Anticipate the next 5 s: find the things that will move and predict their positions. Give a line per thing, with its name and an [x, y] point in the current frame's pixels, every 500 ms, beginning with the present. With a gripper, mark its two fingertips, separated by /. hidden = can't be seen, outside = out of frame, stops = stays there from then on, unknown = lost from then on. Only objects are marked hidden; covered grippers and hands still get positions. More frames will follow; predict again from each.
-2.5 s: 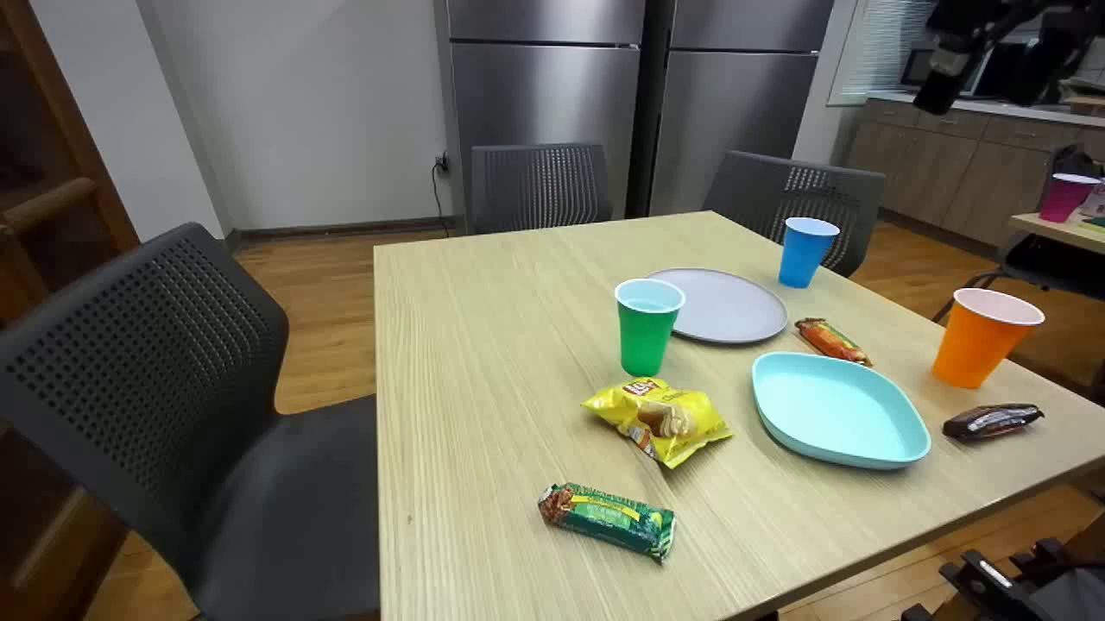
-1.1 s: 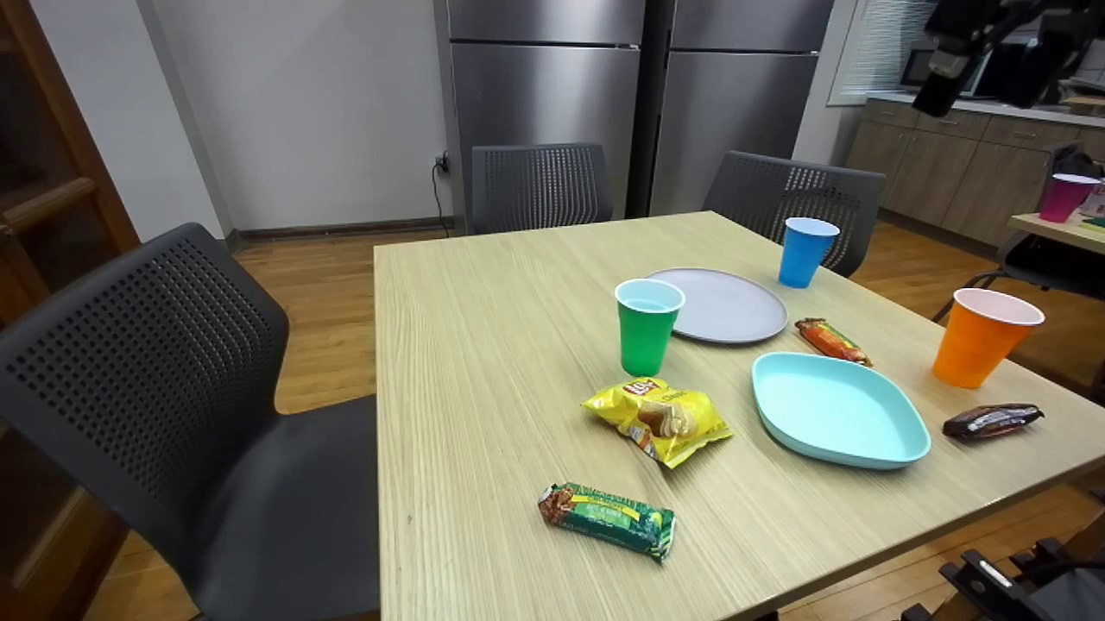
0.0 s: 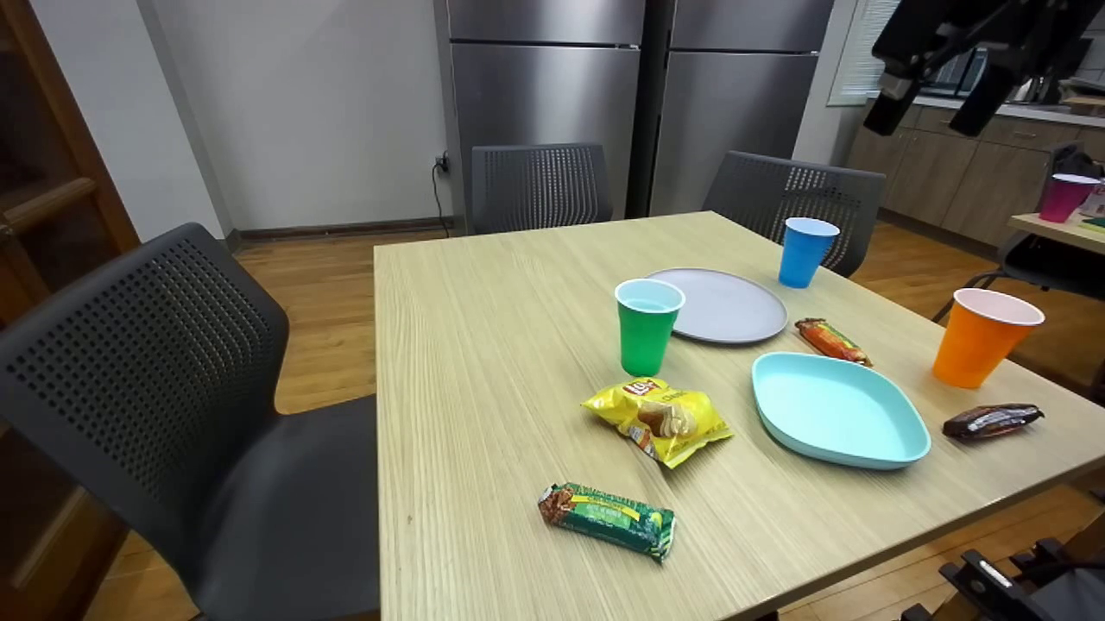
gripper: [955, 128]/[881, 131] [929, 141]/[852, 138] [906, 168]/[832, 164] [858, 174]/[790, 171] [802, 196]/[737, 197] [791, 203]/[727, 206] [787, 210]/[722, 212] [760, 244]/[698, 247] [732, 267]/[673, 270] [713, 283]/[657, 287] [701, 297]/[646, 302]

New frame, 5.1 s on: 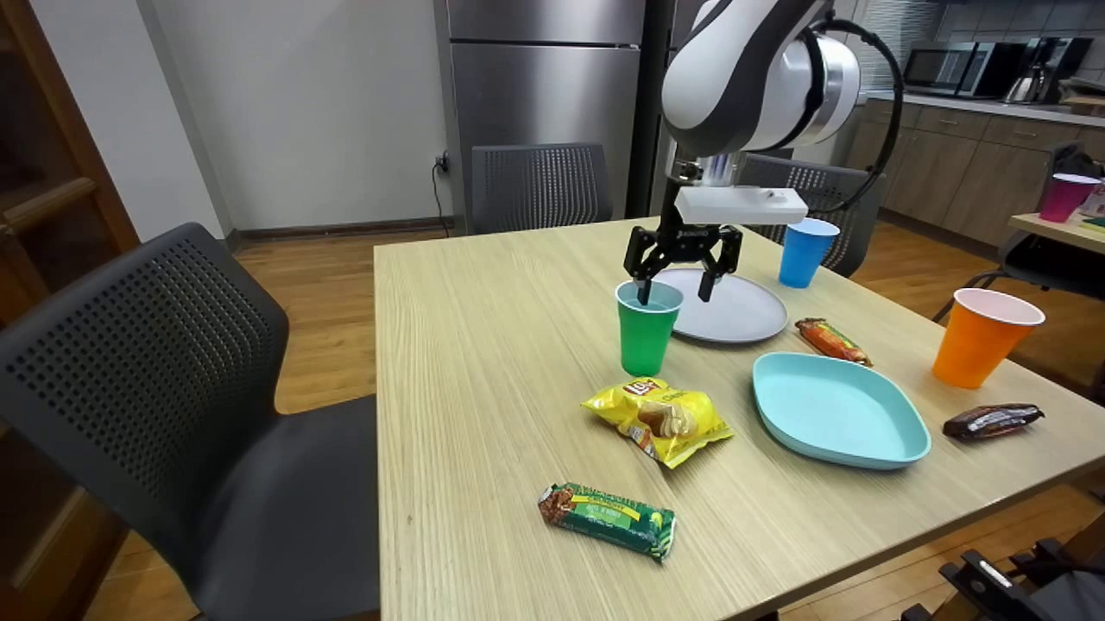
green plastic cup: [647, 326] [647, 326] [641, 323] [638, 285] [654, 246] [673, 239] [671, 253] [674, 269] [675, 276] stops
gripper: [700, 298]/[645, 303] [679, 308]/[655, 311] [665, 311]/[664, 311] [662, 273]/[660, 273] [680, 238]/[678, 238] [698, 236]/[697, 235] [694, 254]/[693, 253] [699, 268]/[697, 268] [701, 275]/[696, 273] [711, 267]/[677, 254] [734, 218]/[683, 196]

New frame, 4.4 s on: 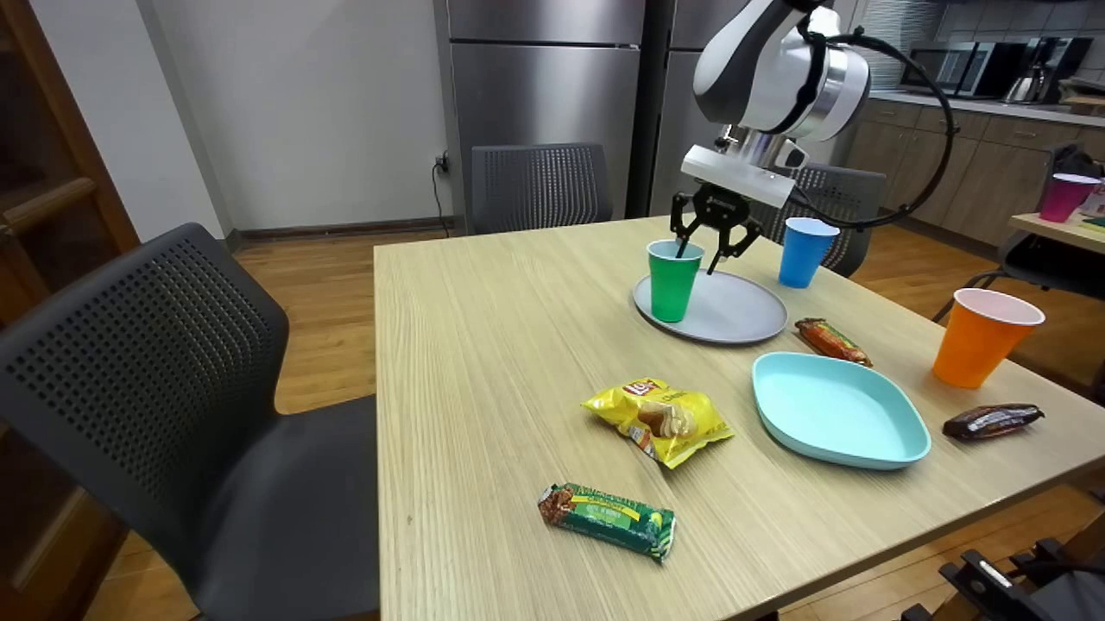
gripper: [708, 272]/[680, 261] [729, 227]/[678, 206] [760, 201]/[710, 178] [761, 202]/[710, 179] [764, 206]/[721, 180] [785, 202]/[754, 176] [807, 204]/[783, 182] [800, 225]/[780, 204] [798, 222]/[781, 200] [813, 219]/[796, 197] [823, 225]/[805, 204]

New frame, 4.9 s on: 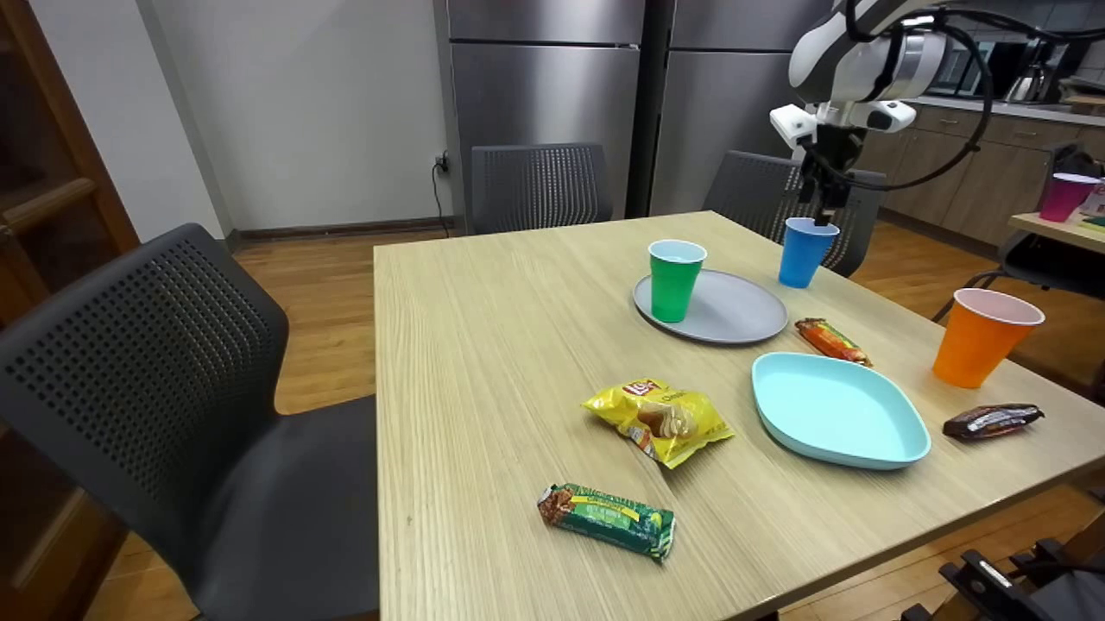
gripper: [822, 224]/[804, 203] [830, 229]/[811, 208] [842, 241]/[821, 220] [842, 251]/[820, 231] [841, 257]/[819, 237] [838, 261]/[822, 245] [830, 255]/[827, 251] [826, 245]/[825, 244] [822, 232]/[821, 230] [820, 239]/[819, 237] [813, 247]/[811, 245]

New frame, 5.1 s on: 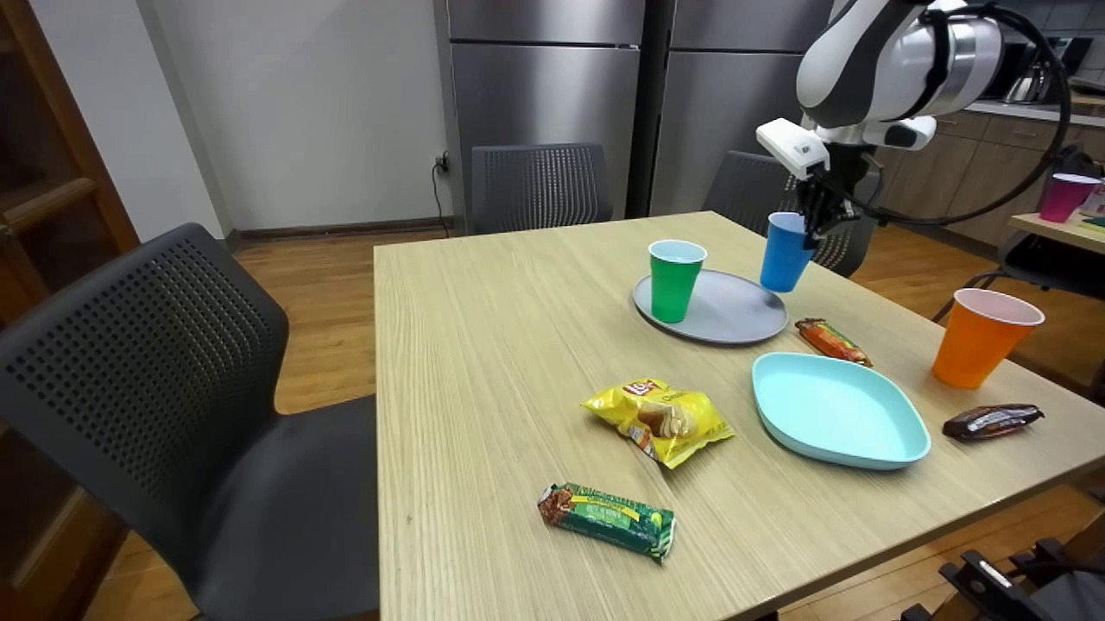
blue plastic cup: [789, 250] [771, 246] [753, 241] [742, 243] [735, 250] [740, 260] stops
gripper: [810, 247]/[809, 246] [791, 247]/[790, 245] [775, 238]/[773, 236] [761, 241]/[760, 239] [754, 245]/[753, 244] [754, 250]/[750, 248] [763, 243]/[742, 227] [780, 217]/[747, 193] [819, 209]/[774, 186] [864, 217]/[805, 198] [897, 243]/[828, 233]

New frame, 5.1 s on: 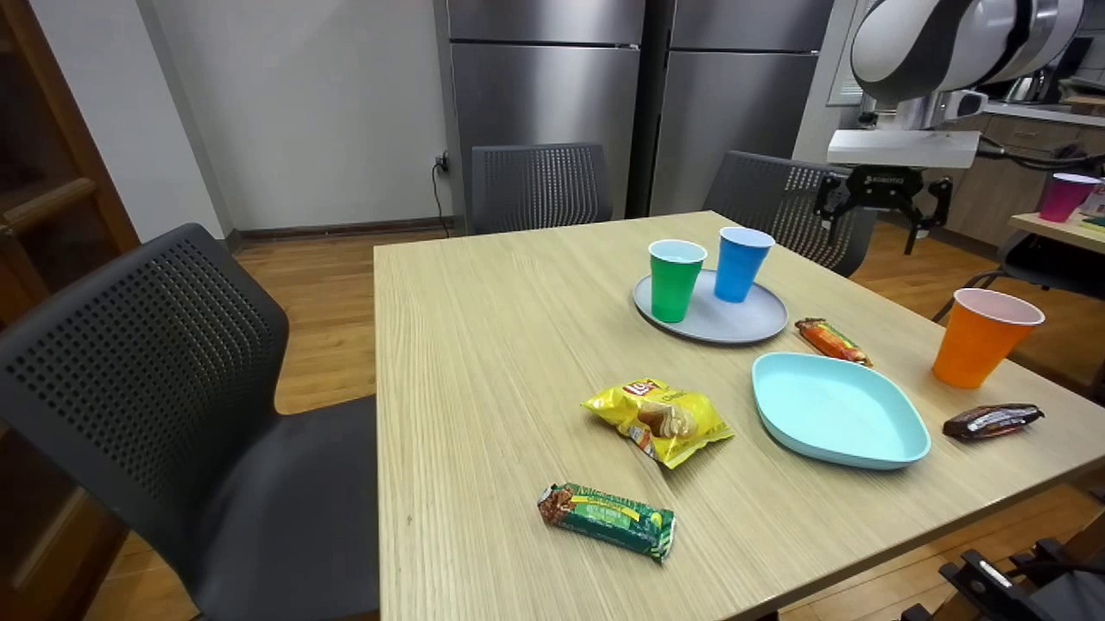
orange snack bar: [832, 342] [832, 342] [832, 342] [832, 342] [832, 342] [832, 342] [832, 342] [833, 342] [837, 343] [844, 341] [855, 336]
gripper: [905, 250]/[834, 244] [910, 289]/[839, 292] [897, 308]/[830, 316] [893, 310]/[828, 320] [893, 313]/[828, 323] [888, 323]/[830, 339] [874, 322]/[823, 341] [865, 327]/[818, 348] [856, 337]/[831, 348] [853, 336]/[833, 345] [867, 329]/[847, 338]

